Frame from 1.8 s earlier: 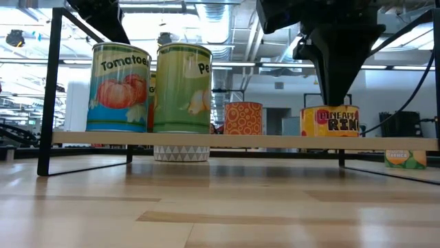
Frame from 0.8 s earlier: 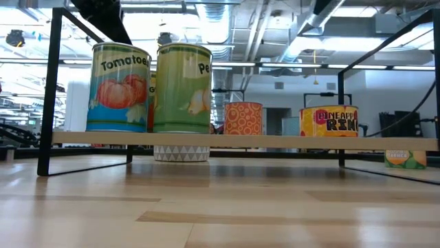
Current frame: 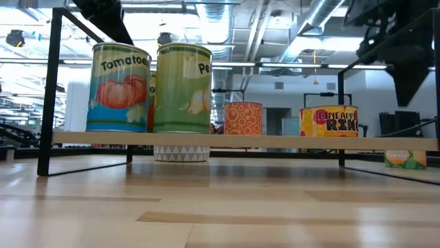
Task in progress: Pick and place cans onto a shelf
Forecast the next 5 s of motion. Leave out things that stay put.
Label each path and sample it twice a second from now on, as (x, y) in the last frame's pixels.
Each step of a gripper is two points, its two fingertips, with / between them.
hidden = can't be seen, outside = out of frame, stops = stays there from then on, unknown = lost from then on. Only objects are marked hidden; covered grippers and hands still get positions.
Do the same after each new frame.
green sliced peaches can: (406, 154) (406, 154) (406, 154) (406, 154) (406, 154) (406, 154) (406, 154) (406, 146) (405, 132) (404, 118) (365, 97)
robot's right gripper: (402, 105)/(404, 105) (413, 127)/(413, 126) (411, 137)/(414, 133) (405, 140)/(409, 135) (404, 140)/(407, 136) (406, 141)/(409, 138) (404, 148)/(407, 146) (397, 142)/(397, 142) (400, 135)/(401, 135) (402, 112)/(402, 112) (358, 66)/(358, 66)

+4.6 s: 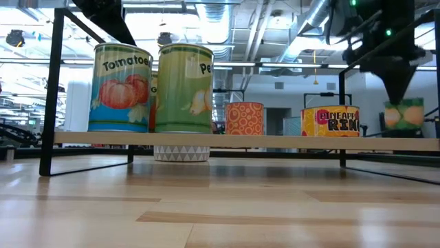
green sliced peaches can: (404, 116) (356, 92) (308, 69) (260, 45) (262, 73) (260, 89) (262, 105) (262, 109) (259, 112) stops
robot's right gripper: (398, 104)/(398, 104) (343, 57)/(343, 57) (280, 39)/(280, 39) (264, 23)/(264, 23) (267, 49)/(267, 49) (261, 68)/(261, 68) (263, 84)/(263, 84) (257, 84)/(257, 87) (251, 82)/(250, 84) (291, 75)/(291, 76) (297, 100)/(296, 100)

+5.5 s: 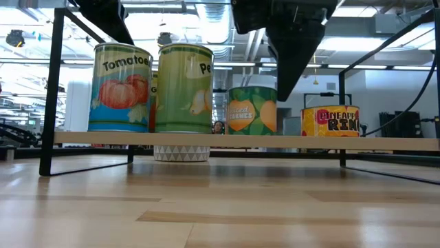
robot's left gripper: (134, 49)/(133, 48) (134, 49)/(133, 48) (134, 49)/(133, 48) (135, 49)/(134, 48) (135, 49)/(134, 48) (135, 49)/(134, 48) (135, 48)/(134, 48) (138, 39)/(137, 39) (136, 35)/(135, 34) (137, 29)/(133, 27) (128, 5)/outside
robot's right gripper: (281, 101)/(281, 101) (294, 91)/(294, 91) (339, 82)/(339, 82) (354, 114)/(354, 114) (336, 117)/(336, 117) (320, 114)/(320, 114) (265, 80)/(264, 80) outside outside outside outside

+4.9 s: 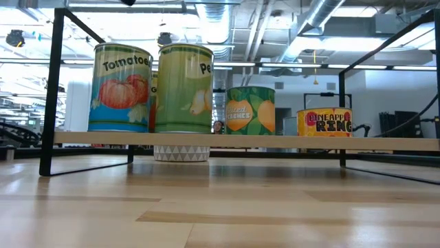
robot's left gripper: outside (115, 27)/(104, 19) (99, 52)/(90, 47) (113, 61)/(106, 57) (141, 10)/(133, 0) (171, 28)/(164, 20) (182, 43)/(176, 36) (181, 53)/(176, 47) (151, 6)/outside outside outside

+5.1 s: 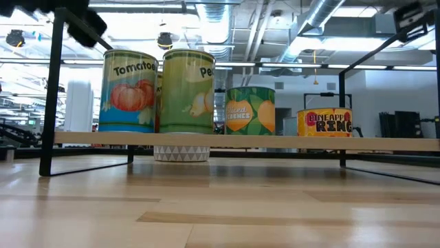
robot's left gripper: outside (96, 16)/(88, 9) (94, 26)/(86, 20) (102, 37)/(96, 31) (105, 43)/(99, 38) (105, 56)/(101, 52) (97, 52)/(90, 48) (109, 64)/(105, 60) (110, 66)/(105, 63) stops
robot's right gripper: outside outside outside (416, 14)/(408, 18) (387, 38)/(381, 41) (371, 49)/(366, 51) (370, 49)/(366, 52) (370, 50)/(366, 52) (379, 53)/(375, 55) (371, 72)/(367, 74) (368, 73)/(365, 75)

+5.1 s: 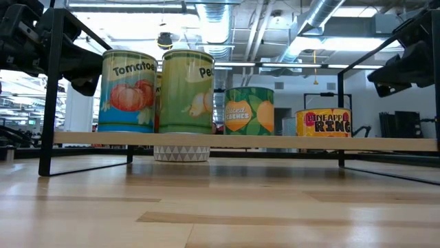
robot's left gripper: (110, 67)/(106, 63) (110, 68)/(106, 64) (110, 68)/(106, 64) (110, 68)/(106, 63) (110, 68)/(106, 63) (108, 70)/(104, 66) (111, 73)/(108, 69) (111, 49)/(108, 44) (108, 31)/(103, 25) (107, 42)/(102, 37) (109, 54)/(104, 50)
robot's right gripper: (369, 74)/(366, 76) (372, 49)/(368, 52) (364, 47)/(360, 49) (359, 50)/(356, 52) stops

